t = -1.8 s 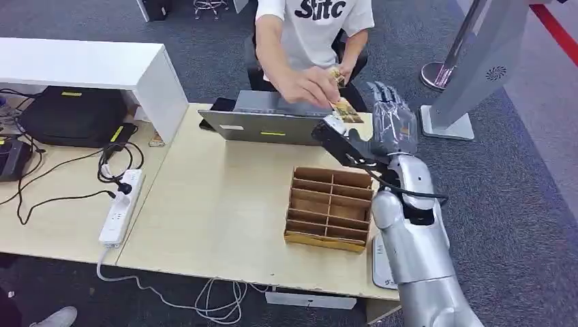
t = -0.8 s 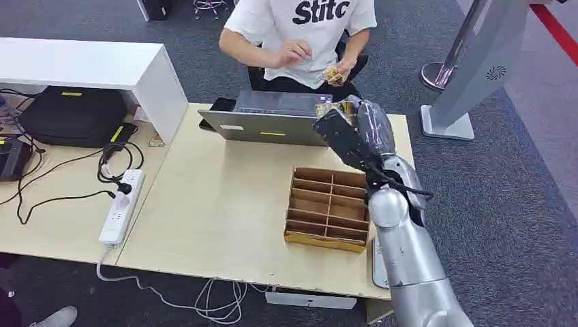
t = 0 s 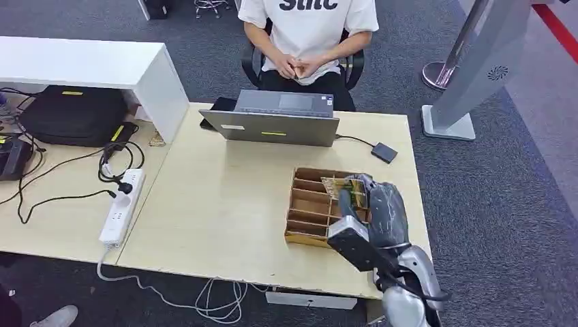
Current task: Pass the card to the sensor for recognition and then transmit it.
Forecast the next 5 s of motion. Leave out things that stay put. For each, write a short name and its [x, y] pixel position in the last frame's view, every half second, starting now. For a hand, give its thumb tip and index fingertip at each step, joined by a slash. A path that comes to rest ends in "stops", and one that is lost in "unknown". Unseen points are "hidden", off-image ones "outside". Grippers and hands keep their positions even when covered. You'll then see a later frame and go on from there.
yellow patterned card: [344, 191] [407, 226] [421, 239] [402, 244] [383, 245] [374, 227] [362, 195] [314, 146] [276, 115] [285, 94] [307, 81]
yellow patterned card: [299, 70] hidden hidden hidden hidden hidden [315, 74] [318, 75] [320, 77] [320, 80] [320, 85]
robot hand: [345, 191]/[349, 178] [406, 226]/[414, 214] [418, 240]/[427, 228] [398, 245]/[405, 233] [378, 246]/[383, 233] [369, 229]/[374, 216] [359, 198]/[365, 185] [314, 151]/[318, 134] [277, 121]/[278, 100] [273, 133]/[278, 100] [249, 195]/[249, 125]
human hand on the left: [297, 65]/[296, 75] [299, 51]/[301, 63] [301, 54]/[302, 66] [302, 60]/[302, 72] [301, 61]/[302, 73] [305, 62]/[307, 69] [313, 64]/[318, 61] [293, 82]/[287, 92] [273, 104]/[262, 123] [277, 88]/[279, 94] [304, 76]/[307, 83]
human hand on the right: [299, 64]/[299, 75] [301, 51]/[300, 63] [303, 53]/[301, 66] [302, 58]/[302, 71] [302, 59]/[301, 72] [306, 62]/[306, 74] [315, 67]/[315, 80] [321, 71]/[319, 83] [322, 73]/[319, 84] [321, 75]/[317, 85] [322, 81]/[320, 90]

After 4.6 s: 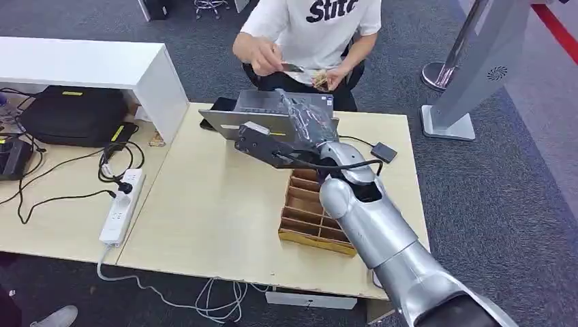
yellow patterned card: [289, 68] [313, 86] [313, 82] [316, 82] [319, 81] [318, 82] [317, 83] [317, 84] stops
robot hand: [267, 136]/[277, 90] [242, 217]/[239, 137] [288, 253]/[293, 185] [314, 258]/[316, 198] [336, 261]/[335, 208] [338, 259]/[337, 206] [338, 258]/[336, 207] [338, 250]/[337, 213] [340, 239]/[341, 217] [340, 220]/[343, 204] [326, 179]/[330, 162]
human hand on the left: [279, 65]/[283, 70] [312, 79]/[315, 88] [313, 76]/[313, 86] [315, 76]/[315, 86] [317, 76]/[316, 86] [317, 76]/[316, 88] [316, 77]/[315, 89] [316, 78]/[315, 89] [317, 78]/[316, 89] [317, 79]/[318, 90] [309, 70]/[308, 81]

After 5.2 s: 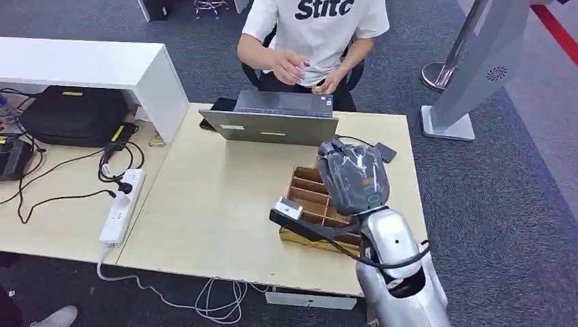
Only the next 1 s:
robot hand: [321, 163]/[324, 145] [306, 147]/[307, 124] [294, 135]/[293, 107]
human hand on the left: [306, 66]/[303, 77] [305, 101]/[297, 114] [303, 128]/[293, 145]

